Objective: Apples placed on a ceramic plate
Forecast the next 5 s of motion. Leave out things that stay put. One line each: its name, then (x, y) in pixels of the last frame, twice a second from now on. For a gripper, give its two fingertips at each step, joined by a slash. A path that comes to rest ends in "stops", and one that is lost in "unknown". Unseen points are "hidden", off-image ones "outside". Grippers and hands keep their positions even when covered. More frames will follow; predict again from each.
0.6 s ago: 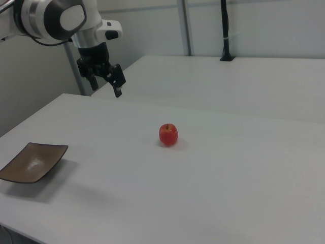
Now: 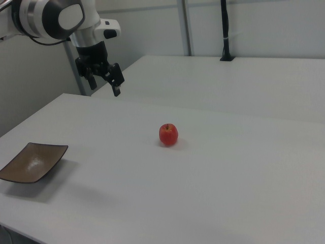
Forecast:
red apple: (169, 135) (169, 135) (169, 135) (169, 135) (169, 135) (169, 135) (169, 135) (169, 134) (167, 124) (157, 109) (119, 109)
gripper: (117, 94)/(96, 89) (117, 97)/(95, 91) (119, 93)/(98, 88) (142, 86)/(122, 82) (165, 103)/(147, 99) (174, 119)/(156, 117) (179, 132)/(160, 131) (177, 134)/(162, 134) (177, 131)/(162, 131) (167, 103)/(152, 103) (126, 90)/(109, 89)

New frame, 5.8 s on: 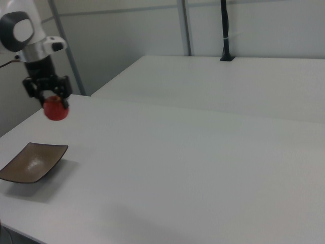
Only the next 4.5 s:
red apple: (56, 108) (43, 129) (29, 149) (35, 158) stops
gripper: (66, 107)/(47, 107) (30, 130)/(10, 131) (34, 147)/(17, 148) (44, 157)/(29, 158) (45, 157)/(26, 157) (45, 139)/(27, 139) (47, 99)/(31, 95) (88, 85)/(72, 77) (118, 93)/(97, 88) (116, 100)/(93, 97)

